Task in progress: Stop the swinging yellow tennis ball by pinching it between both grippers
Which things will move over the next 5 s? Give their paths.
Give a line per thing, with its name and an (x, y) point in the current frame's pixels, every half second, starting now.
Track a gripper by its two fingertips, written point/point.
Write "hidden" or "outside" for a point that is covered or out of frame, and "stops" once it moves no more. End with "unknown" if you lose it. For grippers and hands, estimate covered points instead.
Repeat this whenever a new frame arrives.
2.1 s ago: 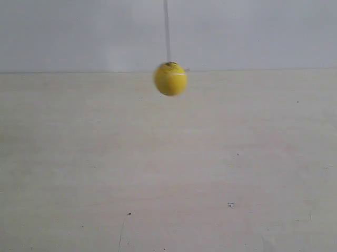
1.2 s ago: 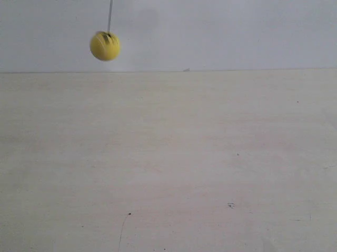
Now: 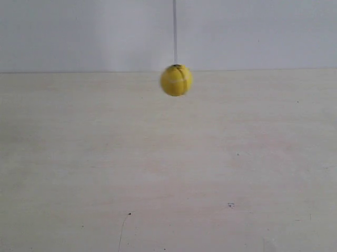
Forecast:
yellow tennis ball: (176, 80) (100, 41) (100, 42) (101, 43) (127, 68) (136, 68) (160, 86) (181, 101) (176, 86) (147, 59) (145, 69)
robot's left gripper: outside outside (76, 48)/(77, 49) (97, 74)/(97, 75) (107, 74)/(108, 75) (124, 78)/(125, 79) (124, 76)/(125, 78) (134, 79)/(135, 80) (148, 85)/(148, 87) (141, 91)/(142, 93) (141, 93)/(141, 95)
robot's right gripper: outside (303, 66)/(303, 66) (258, 91)/(258, 91) (226, 80)/(226, 80) (215, 93)/(215, 93) (209, 94)/(209, 94) (214, 78)/(214, 78) (210, 89)/(210, 89) (204, 95)/(204, 95) (187, 104)/(187, 104) (190, 104)/(190, 104)

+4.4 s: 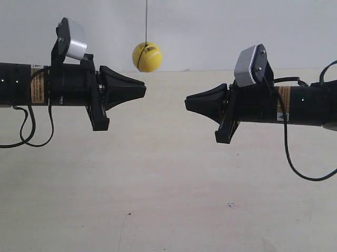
yellow tennis ball: (147, 57) (145, 67) (144, 76) (149, 80) (165, 79) (154, 83) (166, 86) (156, 79) (158, 81) (159, 84) (160, 85)
robot's left gripper: (144, 88)/(145, 90) (141, 93)/(141, 95) (141, 93)/(142, 95) (141, 93)/(142, 94) (140, 89)/(141, 90) (135, 76)/(136, 78) (135, 77)/(136, 79) (139, 80)/(139, 82) (142, 84)/(143, 86) stops
robot's right gripper: (187, 103)/(187, 103) (189, 104)/(189, 104) (189, 103)/(189, 103) (188, 99)/(188, 99) (190, 92)/(190, 92) (191, 82)/(191, 82) (182, 88)/(182, 88) (178, 86)/(178, 86) (177, 84)/(177, 84) stops

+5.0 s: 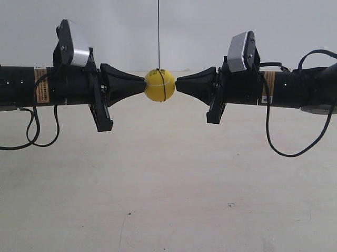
yellow tennis ball: (160, 85) (162, 85) (164, 86) (164, 86) (163, 86) (169, 85) (170, 88) (167, 91) (169, 91) stops
robot's left gripper: (144, 83)/(145, 85) (144, 83)/(145, 85) (140, 84)/(140, 86) (102, 48)/(103, 50) outside stops
robot's right gripper: (177, 84)/(177, 84) (177, 84)/(177, 84) (177, 84)/(177, 84) (197, 75)/(197, 75) outside outside outside outside outside outside outside

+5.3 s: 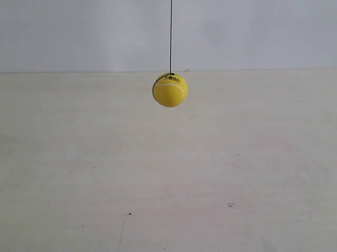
yellow tennis ball: (170, 90) (170, 80) (160, 75) (159, 83) (173, 96) (129, 91) (167, 101) (169, 104) (140, 94) (170, 105) (155, 111)

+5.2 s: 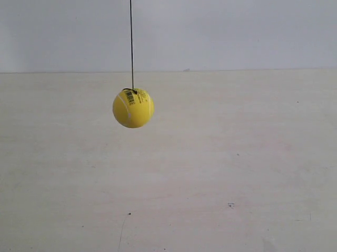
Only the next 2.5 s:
yellow tennis ball: (133, 108) (154, 108) (157, 119) (155, 123) (153, 126) (152, 129)

